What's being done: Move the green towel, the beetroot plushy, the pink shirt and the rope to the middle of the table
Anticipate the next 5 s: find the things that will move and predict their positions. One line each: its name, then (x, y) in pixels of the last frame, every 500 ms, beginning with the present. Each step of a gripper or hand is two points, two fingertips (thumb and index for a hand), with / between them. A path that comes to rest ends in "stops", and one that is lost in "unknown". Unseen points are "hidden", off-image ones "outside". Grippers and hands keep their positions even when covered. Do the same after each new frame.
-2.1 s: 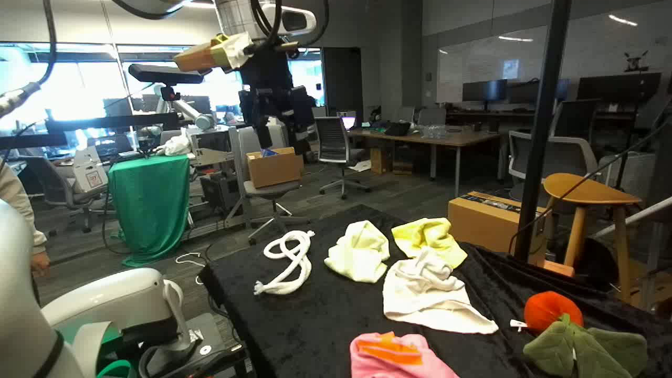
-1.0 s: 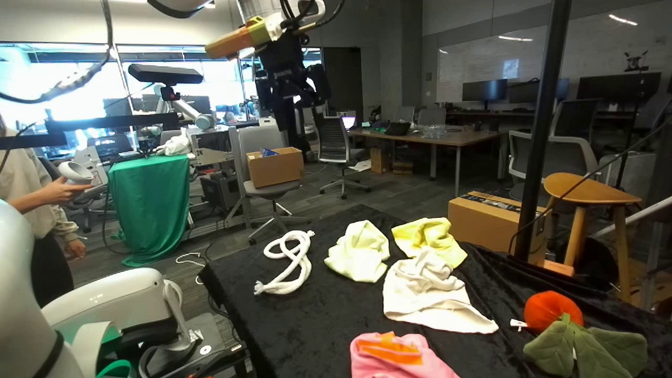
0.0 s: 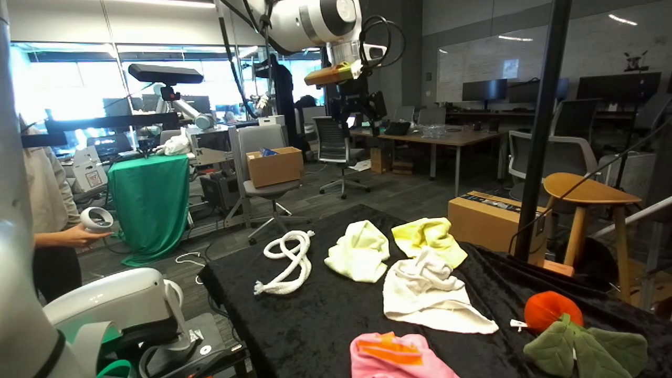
yellow-green towel: (428, 240) (428, 240) (428, 240) (428, 240) (428, 240) (428, 240) (429, 241) (429, 243) (428, 240) (413, 221) (401, 211)
human hand on the left: (86, 223)/(111, 233) (67, 248)/(92, 259) (67, 271)/(90, 282) (65, 288)/(82, 297) (48, 302)/(63, 312) outside outside outside outside (39, 231)/(49, 238) outside
human hand on the right: (80, 240)/(87, 247) (81, 238)/(88, 247) (85, 241)/(95, 245) (83, 236)/(93, 238) (73, 243)/(81, 247) (75, 242)/(84, 247) (78, 242)/(86, 247) (77, 241)/(86, 246) (76, 233)/(85, 239) (74, 195)/(82, 203) (57, 160)/(62, 166)
gripper: (375, 136)/(348, 136) (388, 156)/(362, 155) (400, 181)/(375, 177) (411, 209)/(385, 202) (416, 219)/(392, 211) (431, 230)/(406, 220) (436, 239)/(413, 230) (436, 240)/(422, 234) (433, 237)/(431, 236) (424, 214)/(421, 213) (401, 172)/(398, 171)

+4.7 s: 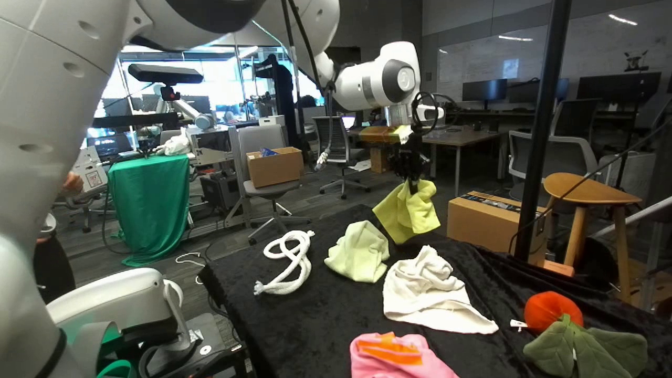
yellow-green towel: (406, 212) (397, 211) (388, 209) (385, 225) (386, 242) (378, 255) (366, 266) (354, 278) stops
human hand on the right: (74, 177)/(81, 187) (42, 145)/(45, 148) (11, 112)/(9, 109) outside (3, 104)/(0, 99) (28, 136)/(27, 136) (62, 181)/(63, 186) (96, 225)/(99, 236) (85, 238)/(87, 249) (77, 244)/(78, 255) (77, 244)/(78, 255)
gripper: (413, 192)/(410, 191) (395, 163)/(392, 163) (392, 176)/(389, 176) (393, 203)/(389, 202) (391, 221)/(388, 220) (394, 234)/(387, 230) (403, 233)/(384, 222) (405, 214)/(385, 201) (438, 201)/(414, 188) (502, 210)/(468, 196) (521, 240)/(486, 223)

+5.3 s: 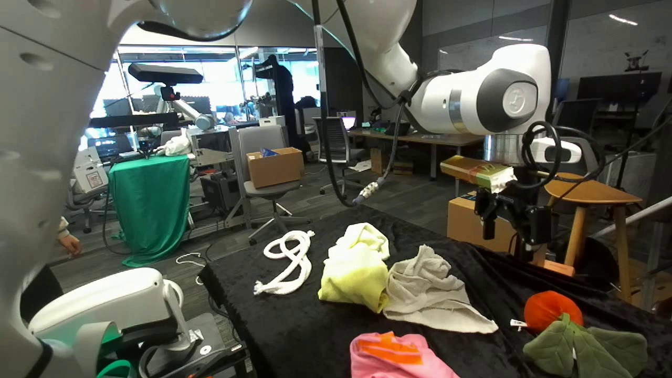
red beetroot plushy with green leaves: (576, 338) (576, 338) (576, 338) (579, 339) (583, 340) (579, 338) (576, 336) (573, 334) (569, 293) (538, 236) (491, 217)
human hand on the right: (77, 244)/(78, 255) (78, 244)/(77, 256) (78, 245)/(77, 257) (79, 246)/(77, 257) (80, 246)/(77, 257) (81, 245)/(78, 257) (82, 247)/(80, 259) (83, 249)/(82, 263) (87, 253)/(84, 266) (93, 253)/(89, 266) (96, 254)/(91, 267)
gripper: (525, 261)/(490, 240) (542, 288)/(506, 262) (542, 308)/(507, 280) (547, 320)/(512, 290) (552, 320)/(519, 291) (547, 318)/(524, 297) (537, 312)/(532, 307) (536, 309)/(532, 305) (544, 268)/(539, 266) (517, 214)/(512, 213) (465, 185)/(460, 185)

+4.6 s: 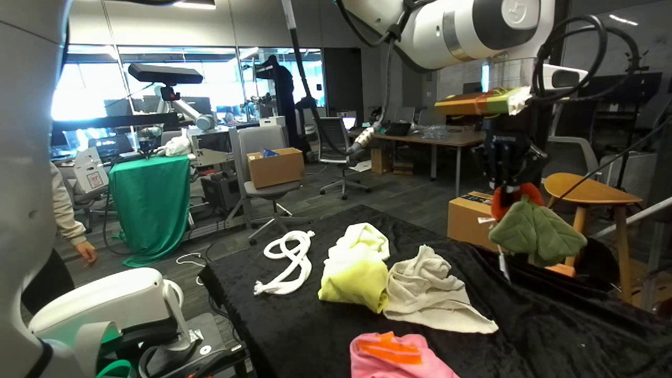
red beetroot plushy with green leaves: (532, 225) (481, 215) (433, 214) (410, 227) (406, 251) (396, 281) stops
gripper: (505, 205)/(501, 204) (456, 185)/(452, 184) (409, 201)/(405, 200) (390, 209)/(386, 208) (392, 230)/(388, 228) (399, 240)/(377, 233) (418, 247)/(386, 235) (435, 275)/(402, 256) (409, 306)/(382, 279) (381, 339)/(361, 305) (377, 369)/(360, 328)

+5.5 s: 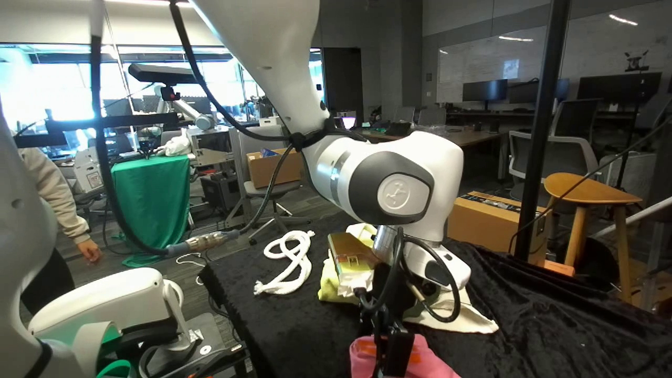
pink shirt: (398, 359) (399, 360) (413, 357) (431, 316) (424, 237) (407, 197) (398, 213) (388, 227) (380, 235) stops
human hand on the left: outside outside outside outside outside outside outside outside (30, 257)/(45, 267) outside (38, 225)/(62, 236)
gripper: outside/(362, 343) outside/(370, 355) (384, 368)/(383, 363) (401, 317)/(398, 312) (397, 213)/(393, 212) (384, 178)/(380, 178) (381, 205)/(378, 204) (367, 217)/(364, 217) (365, 223)/(354, 221) (378, 218)/(348, 214) (381, 197)/(348, 195)

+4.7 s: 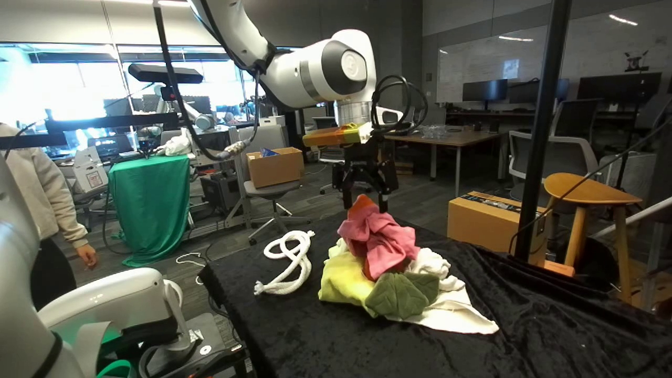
human hand on the left: outside (38, 225)/(62, 236) (51, 228)/(76, 237) (64, 231)/(89, 240) (65, 239)/(89, 248) (64, 247)/(87, 257) (61, 258)/(84, 268) (60, 265)/(81, 276) (57, 268)/(78, 280) (55, 269)/(74, 281) (53, 270)/(70, 281)
human hand on the right: (97, 255)/(92, 267) (99, 251)/(96, 262) (99, 247)/(100, 256) (100, 244)/(104, 251) (104, 243)/(108, 250) stops
gripper: (382, 212)/(349, 208) (376, 191)/(342, 191) (346, 188)/(315, 189) (324, 195)/(296, 194) (317, 211)/(291, 207) (313, 223)/(289, 217) (312, 233)/(289, 226) (317, 248)/(295, 239) (319, 255)/(297, 245) (316, 261)/(295, 250) (317, 260)/(295, 249)

